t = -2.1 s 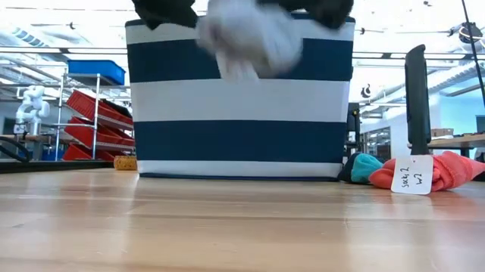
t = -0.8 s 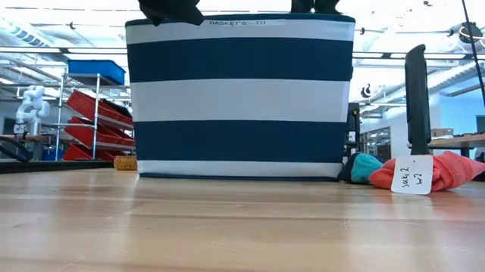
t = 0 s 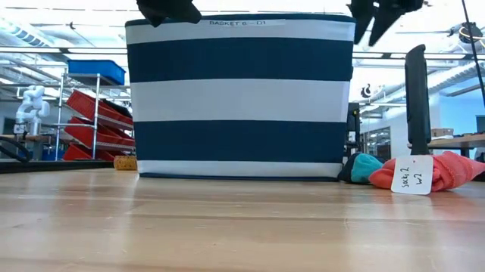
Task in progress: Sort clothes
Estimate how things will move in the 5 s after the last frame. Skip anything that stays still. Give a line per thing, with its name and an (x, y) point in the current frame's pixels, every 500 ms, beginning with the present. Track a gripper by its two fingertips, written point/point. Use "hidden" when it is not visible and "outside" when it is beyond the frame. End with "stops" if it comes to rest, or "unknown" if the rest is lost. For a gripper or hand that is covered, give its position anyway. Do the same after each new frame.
dark blue rolled socks: hidden hidden hidden hidden hidden (386, 131) (333, 64) (291, 11) hidden hidden hidden
left gripper: (199, 22)/(192, 0) (199, 22)/(192, 0) (199, 22)/(192, 0) (199, 22)/(192, 0) (199, 22)/(192, 0) (196, 26)/(189, 4) (190, 34)/(183, 12) (190, 32)/(185, 11) (190, 33)/(184, 11) (179, 36)/(174, 12) (137, 21)/(135, 6)
right gripper: (356, 45)/(371, 46) (377, 99)/(394, 98) (394, 138)/(412, 138) (403, 155)/(418, 155) (410, 164)/(420, 164) (386, 133)/(393, 135) (330, 63)/(337, 66) (289, 27)/(296, 29) (284, 66)/(296, 68) (290, 72)/(309, 73) (302, 53)/(323, 54)

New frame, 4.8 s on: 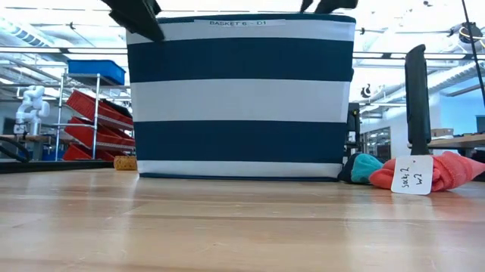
coral socks with paper tag: (428, 172) (428, 172) (428, 172) (428, 173) (429, 176) (445, 178) (437, 77) hidden hidden hidden hidden
left gripper: (161, 41)/(160, 12) (112, 2)/(111, 0) outside outside outside outside outside outside outside outside outside
right gripper: (302, 53)/(323, 54) outside outside (452, 137)/(446, 126) (436, 168)/(432, 161) (455, 181)/(449, 176) (455, 71)/(446, 72) outside outside (301, 42)/(296, 43) (301, 84)/(294, 83)

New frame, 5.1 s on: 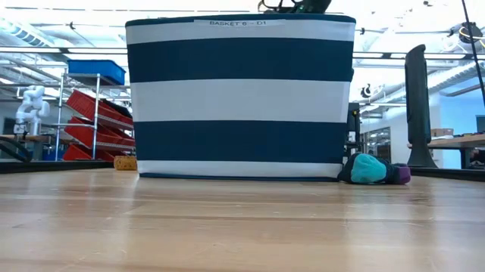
teal, navy and purple socks: (374, 170) (374, 170) (374, 170) (374, 170) (374, 170) (384, 171) (394, 171) (367, 123) (330, 61) (293, 0) hidden
right gripper: (301, 94)/(293, 93) (327, 68)/(321, 67) (353, 42)/(349, 42) (415, 139)/(410, 135) (396, 147)/(386, 145) (407, 164)/(399, 161) (418, 181)/(411, 177) outside outside outside (306, 54)/(301, 54)

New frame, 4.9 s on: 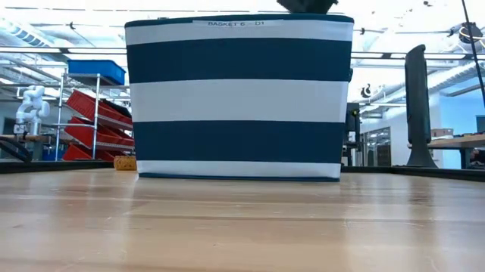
left gripper: outside outside outside outside outside outside outside (99, 10)/(87, 0) outside outside (109, 36)/(94, 19)
right gripper: (305, 43)/(300, 43) (311, 100)/(305, 98) (314, 100)/(300, 97) (316, 51)/(306, 48) (318, 2)/(312, 0) outside outside (411, 11)/(429, 0) (398, 36)/(411, 13) (399, 39)/(414, 12) (405, 35)/(422, 6)

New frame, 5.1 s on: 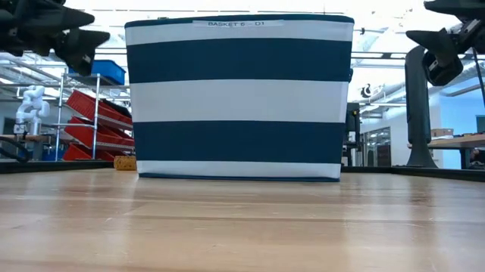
left gripper: (109, 36)/(94, 19) (115, 45)/(101, 30) (121, 55)/(108, 41) (126, 68)/(116, 57) (129, 73)/(120, 66) stops
right gripper: (406, 34)/(424, 5) (397, 46)/(414, 21) (387, 59)/(404, 36) (381, 78)/(398, 63) (380, 82)/(395, 75) stops

